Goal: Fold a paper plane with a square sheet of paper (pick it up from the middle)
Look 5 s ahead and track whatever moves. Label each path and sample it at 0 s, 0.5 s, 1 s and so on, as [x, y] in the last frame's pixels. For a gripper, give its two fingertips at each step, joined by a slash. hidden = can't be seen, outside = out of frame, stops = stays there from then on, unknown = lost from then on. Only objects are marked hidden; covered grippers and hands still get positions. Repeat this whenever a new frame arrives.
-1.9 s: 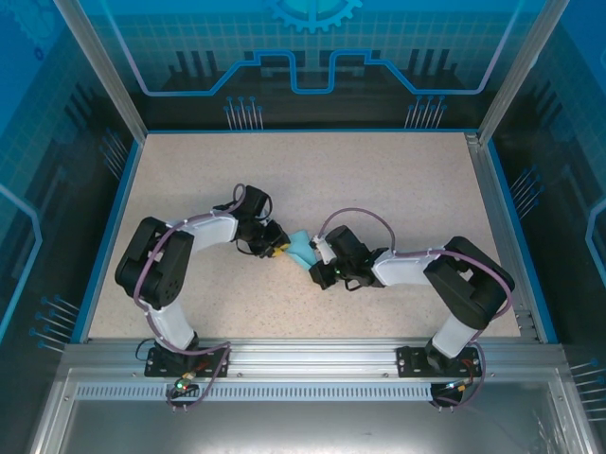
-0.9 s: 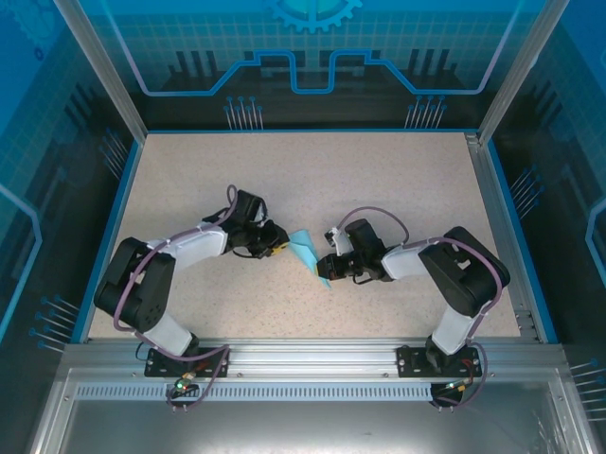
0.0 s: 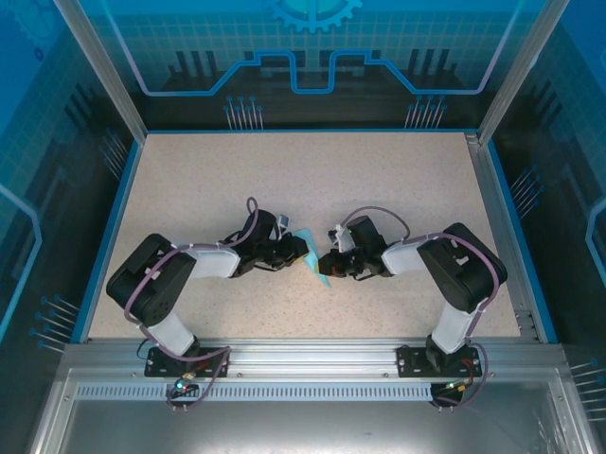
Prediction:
robot's right gripper: [317, 270]/[317, 270] [317, 270]/[317, 270] [317, 270]/[317, 270] [317, 269]/[317, 269] [317, 269]/[317, 269] [316, 268]/[318, 269] [319, 270]/[322, 271] [320, 273]/[321, 273] [321, 274]/[322, 275] [322, 279]/[323, 279] [326, 283]/[326, 284]

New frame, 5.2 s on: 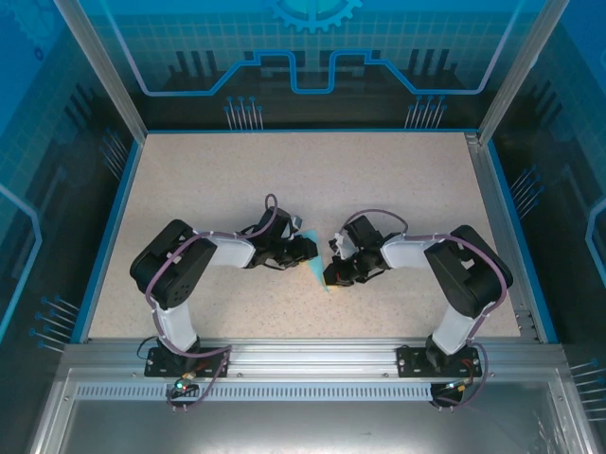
robot's left gripper: [312, 258]/[317, 255] [312, 258]/[317, 255] [312, 258]/[317, 255] [312, 258]/[317, 255] [312, 258]/[317, 255] [312, 258]/[317, 255] [310, 258]/[318, 254] [307, 248]/[314, 245] [312, 261]/[319, 258] [312, 259]/[319, 257] [301, 248]/[307, 245]
robot's right gripper: [325, 284]/[325, 284] [326, 286]/[328, 286] [329, 287]/[331, 287] [328, 288]/[331, 288] [321, 266]/[322, 266] [314, 270]/[314, 270] [317, 276]/[317, 276] [322, 278]/[322, 278] stops

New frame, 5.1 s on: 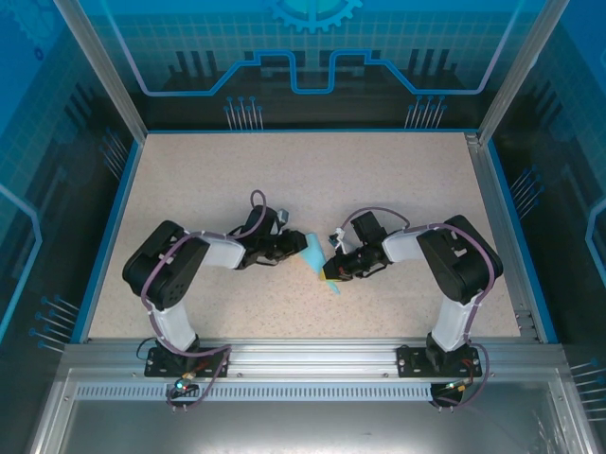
robot's left gripper: [300, 247]/[306, 244] [285, 240]/[292, 236] [301, 237]/[308, 234] [316, 257]/[322, 254] [313, 254]/[318, 252] [312, 253]/[317, 251] [313, 253]/[318, 250] [313, 252]/[319, 250] [313, 252]/[319, 249] [298, 236]/[304, 233] [288, 216]/[295, 213]
robot's right gripper: [323, 279]/[323, 279] [324, 279]/[324, 279] [324, 279]/[324, 279] [324, 279]/[324, 279] [328, 282]/[328, 282] [331, 288]/[331, 288] [340, 297]/[340, 297] [323, 268]/[324, 268] [320, 273]/[320, 273] stops

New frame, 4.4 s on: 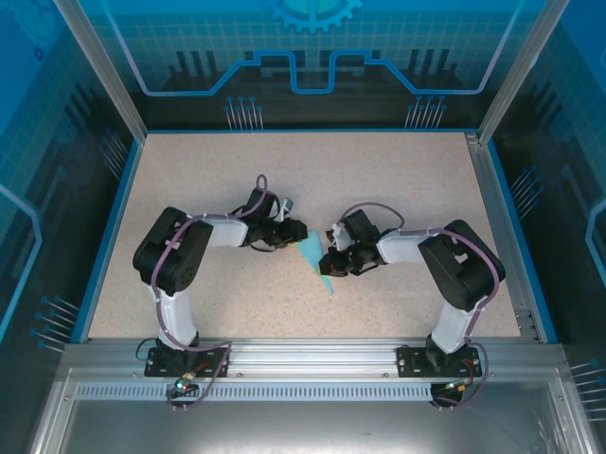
robot's left gripper: [301, 239]/[307, 236] [288, 219]/[295, 215] [304, 231]/[310, 228] [308, 248]/[315, 246] [307, 248]/[313, 245] [307, 248]/[313, 245] [307, 248]/[313, 245] [303, 244]/[313, 240] [291, 237]/[307, 233] [295, 251]/[315, 246] [294, 255]/[310, 252]
robot's right gripper: [320, 274]/[320, 274] [320, 274]/[320, 274] [320, 273]/[320, 273] [320, 273]/[320, 273] [325, 282]/[326, 282] [330, 295]/[331, 296] [338, 296]/[341, 296] [339, 274]/[343, 274] [349, 262]/[356, 263] [341, 258]/[349, 260] [335, 262]/[345, 264]

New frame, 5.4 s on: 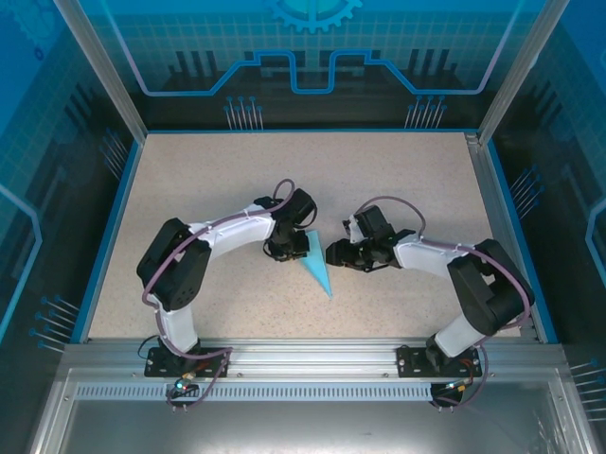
light blue paper plane: [314, 257] [314, 257] [315, 257] [314, 258] [311, 259] [311, 259] [311, 259] [311, 253] [313, 242] [318, 230] [323, 218]
robot's left gripper: [293, 259]/[299, 257] [290, 263]/[292, 263] [284, 258]/[298, 255] [294, 255]/[307, 252] [294, 261]/[296, 261] [294, 261]/[296, 261] [294, 261]/[296, 261] [293, 259]/[297, 257] [265, 246]/[279, 241] [251, 250]/[266, 243] [249, 254]/[264, 246]
robot's right gripper: [327, 260]/[339, 262] [314, 264]/[327, 266] [317, 265]/[330, 266] [326, 264]/[340, 265] [318, 265]/[332, 266] [312, 267]/[324, 268] [311, 270]/[319, 270] [313, 269]/[314, 269] [317, 237]/[317, 237] [324, 215]/[324, 215] [323, 216]/[324, 216]

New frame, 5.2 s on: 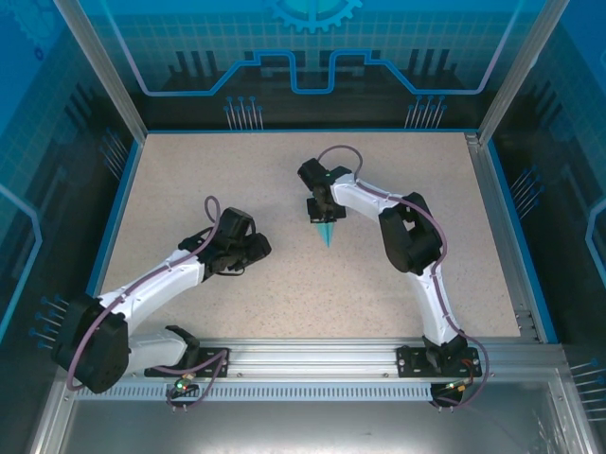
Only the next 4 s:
robot's left gripper: [250, 255]/[264, 248] [251, 256]/[265, 249] [252, 252]/[267, 245] [245, 249]/[266, 240] [204, 227]/[238, 218] [184, 219]/[217, 212] [191, 218]/[223, 215] stops
robot's right gripper: [323, 220]/[325, 219] [320, 221]/[330, 221] [316, 221]/[332, 220] [338, 193]/[365, 194] [414, 213]/[450, 218] [399, 211]/[431, 210] [388, 215]/[419, 210] stops

